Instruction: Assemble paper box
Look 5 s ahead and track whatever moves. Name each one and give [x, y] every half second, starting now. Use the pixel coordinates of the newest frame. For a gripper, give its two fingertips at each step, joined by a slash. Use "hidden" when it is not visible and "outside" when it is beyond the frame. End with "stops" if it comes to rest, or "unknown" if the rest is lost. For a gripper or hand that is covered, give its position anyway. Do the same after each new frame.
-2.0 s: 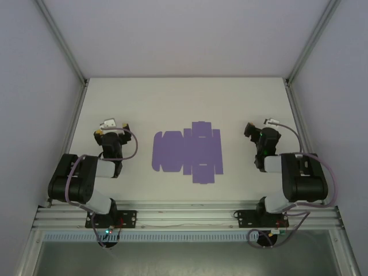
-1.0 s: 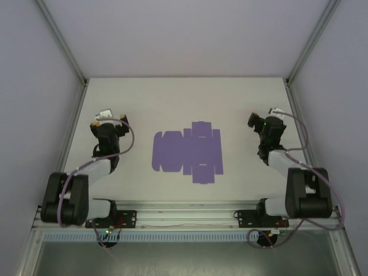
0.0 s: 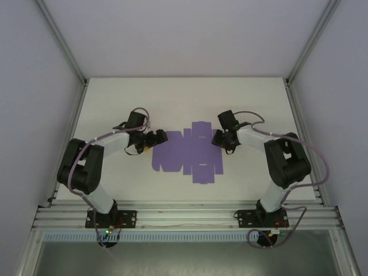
purple paper box blank: [189, 152] [189, 152] [189, 152] [191, 151] [194, 148] [190, 148] [190, 148] [190, 148] [190, 148] [193, 147] [198, 146]
robot's left gripper: [150, 145]/[166, 139] [152, 146]/[166, 139] [154, 148]/[169, 143] [158, 144]/[169, 135] [176, 131]/[183, 126] [149, 144]/[163, 139] [159, 146]/[173, 143] [154, 141]/[169, 139] [156, 147]/[169, 145] [158, 147]/[171, 144] [176, 136]/[184, 134]

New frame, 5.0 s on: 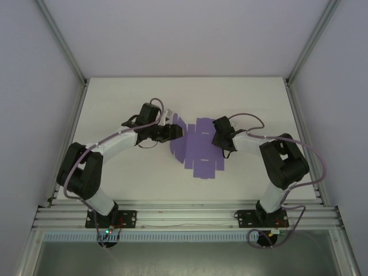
purple paper box blank: [198, 146] [194, 137] [192, 104] [194, 98] [193, 95] [194, 96] [196, 98] [196, 102] [195, 107] [200, 133] [197, 157]
robot's left gripper: [176, 136]/[184, 134] [173, 134]/[174, 134] [166, 99]/[167, 99] [166, 104]/[166, 104] [163, 103]/[163, 103] [162, 103]/[163, 103] [164, 104]/[164, 104] [163, 107]/[163, 107] [163, 110]/[164, 110] [158, 133]/[163, 132] [146, 144]/[161, 139]
robot's right gripper: [213, 142]/[220, 143] [213, 141]/[221, 142] [228, 105]/[240, 107] [226, 103]/[231, 103] [229, 100]/[230, 100] [228, 101]/[229, 101] [222, 107]/[222, 106] [227, 103]/[229, 102] [226, 106]/[226, 106] [218, 118]/[218, 118] [205, 133]/[205, 133]

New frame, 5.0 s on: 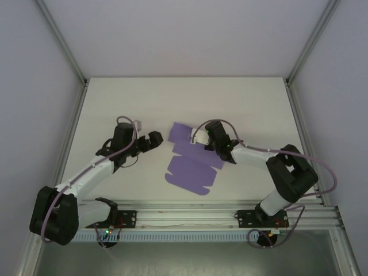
purple paper box blank: [197, 157] [191, 156] [192, 156] [191, 154] [190, 152] [195, 149] [193, 151] [191, 147] [190, 147] [190, 147] [190, 150]
robot's left gripper: [146, 144]/[161, 138] [165, 117]/[178, 112] [172, 124]/[184, 120] [179, 127]/[189, 123] [184, 124]/[189, 120] [167, 126]/[180, 125] [154, 135]/[166, 136] [169, 137]/[175, 140] [174, 137]/[175, 138] [175, 138]/[176, 138] [160, 134]/[173, 137]
robot's right gripper: [205, 133]/[205, 133] [192, 131]/[192, 131] [193, 130]/[193, 130] [192, 127]/[192, 127] [193, 124]/[193, 124] [199, 124]/[199, 124] [201, 125]/[201, 125] [202, 123]/[202, 123] [202, 124]/[202, 124] [198, 126]/[198, 126] [199, 128]/[199, 128]

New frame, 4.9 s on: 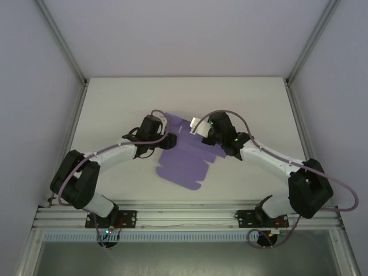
purple paper box blank: [190, 151] [190, 150] [189, 149] [187, 149] [186, 147] [185, 146] [188, 149] [189, 151] [191, 155] [192, 158] [191, 159]
robot's left gripper: [167, 136]/[176, 139] [144, 135]/[157, 135] [162, 139]/[172, 141] [170, 139]/[175, 140] [172, 135]/[177, 138] [173, 135]/[174, 135] [172, 141]/[173, 141] [175, 142]/[175, 142] [164, 141]/[170, 138] [148, 125]/[165, 130] [157, 119]/[165, 133]
robot's right gripper: [199, 127]/[199, 127] [199, 127]/[199, 127] [197, 126]/[197, 126] [196, 127]/[196, 127] [199, 125]/[199, 125] [200, 125]/[200, 125] [190, 127]/[190, 127] [188, 135]/[188, 135] stops

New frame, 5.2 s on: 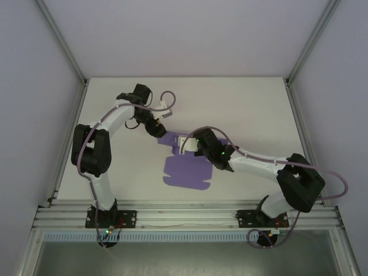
purple paper box blank: [191, 159] [193, 156] [192, 152] [192, 153] [193, 155] [194, 157] [195, 158] [196, 158] [197, 160] [197, 162] [199, 163]
robot's left gripper: [161, 123]/[166, 133] [167, 130]/[168, 130] [171, 131]/[171, 131] [175, 136]/[176, 136] [172, 139]/[176, 140] [156, 124]/[174, 127] [146, 130]/[157, 129] [167, 145]/[174, 147] [169, 152]/[176, 155] [174, 150]/[182, 154] [175, 149]/[183, 153]
robot's right gripper: [190, 136]/[190, 136] [193, 135]/[193, 135] [193, 131]/[193, 131] [192, 132]/[192, 132] [193, 137]/[193, 137] [193, 138]/[193, 138] [193, 138]/[193, 138] [194, 137]/[194, 137] [195, 141]/[195, 141] [195, 143]/[195, 143] [198, 145]/[198, 145]

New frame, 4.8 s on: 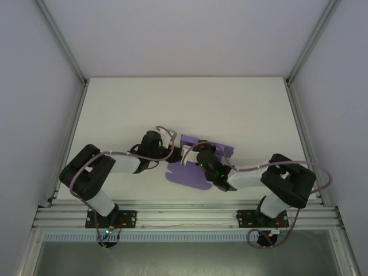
purple paper box blank: [198, 162] [201, 166] [201, 166] [202, 164] [203, 161] [204, 160] [205, 160] [205, 159] stops
robot's left gripper: [177, 146]/[186, 151] [171, 149]/[178, 153] [176, 152]/[183, 157] [186, 145]/[193, 151] [191, 144]/[193, 146] [192, 142]/[195, 144] [190, 137]/[199, 145] [189, 134]/[199, 145] [198, 135]/[203, 141] [198, 133]/[202, 137] [200, 130]/[203, 133]
robot's right gripper: [196, 142]/[196, 142] [200, 147]/[200, 147] [200, 147]/[200, 147] [201, 145]/[201, 145] [204, 143]/[204, 143] [206, 141]/[206, 141] [206, 141]/[206, 141] [206, 141]/[206, 141] [205, 139]/[205, 139] [206, 139]/[206, 138] [199, 149]/[202, 136]

